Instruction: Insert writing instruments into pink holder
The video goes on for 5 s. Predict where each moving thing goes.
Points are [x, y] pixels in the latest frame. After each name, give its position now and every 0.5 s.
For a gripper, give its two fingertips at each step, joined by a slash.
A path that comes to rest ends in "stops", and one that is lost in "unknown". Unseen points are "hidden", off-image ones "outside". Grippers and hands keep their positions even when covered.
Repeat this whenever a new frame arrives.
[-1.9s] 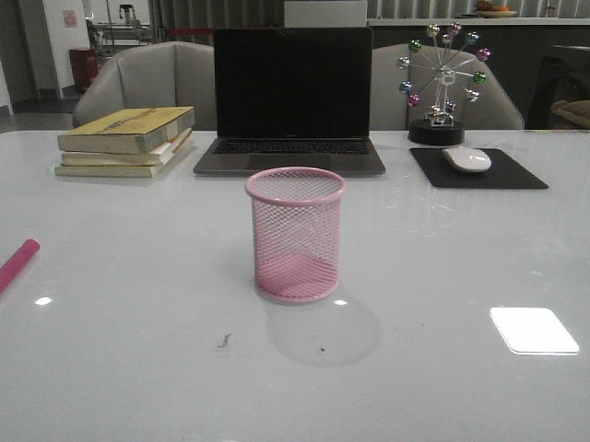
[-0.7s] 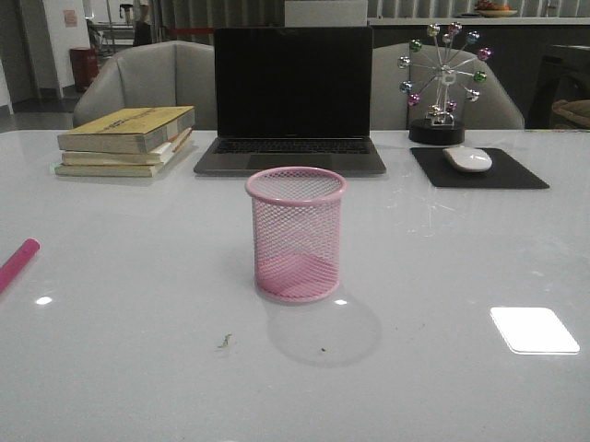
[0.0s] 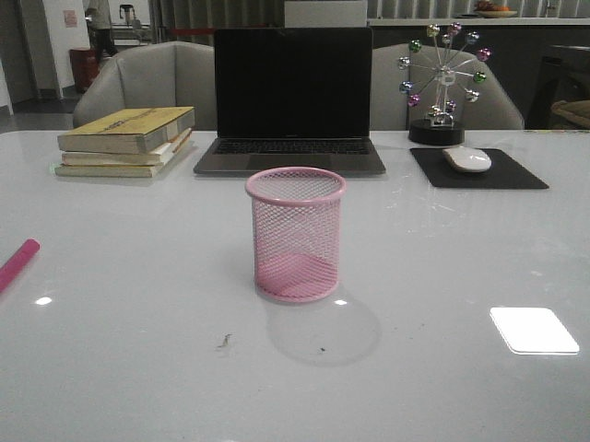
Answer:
green marker pen: hidden hidden hidden hidden hidden hidden hidden hidden [437, 72] [327, 91] [295, 149]
robot's right gripper: outside outside outside outside outside outside outside outside [448, 30]/[477, 30] outside/[322, 1] [261, 117]/[286, 110]

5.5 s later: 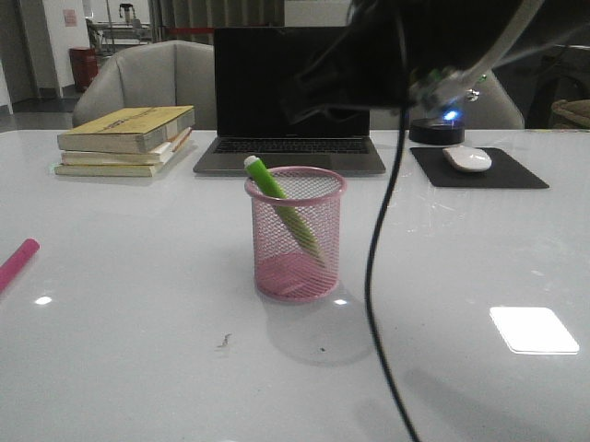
pink marker pen: [9, 271] [9, 271] [9, 271] [9, 271] [9, 271] [9, 271] [6, 243] [1, 206] [55, 61] [218, 45] [271, 105]
robot's left gripper: outside outside outside outside outside/[11, 218] outside/[40, 257] [2, 259]/[26, 258] [15, 192]/[34, 190] outside outside [317, 78]/[339, 84]
robot's right gripper: [301, 114]/[339, 102] [554, 77]/outside outside stops

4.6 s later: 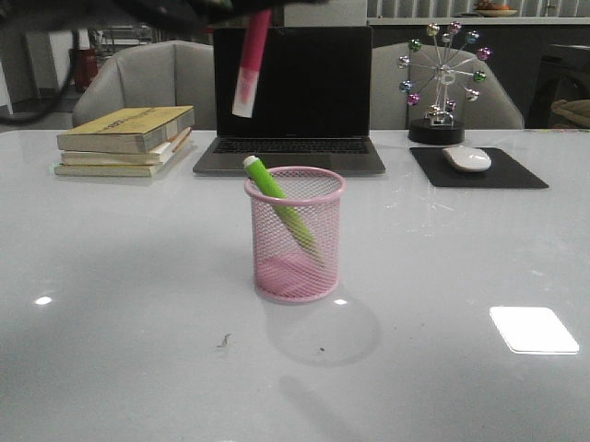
pink marker pen: [254, 48] [276, 119] [298, 190] [306, 217] stops
robot's left gripper: outside [319, 101]/[341, 108] [318, 122]/[344, 131] [302, 116]/[347, 127] [245, 25]/[293, 23] outside outside stops

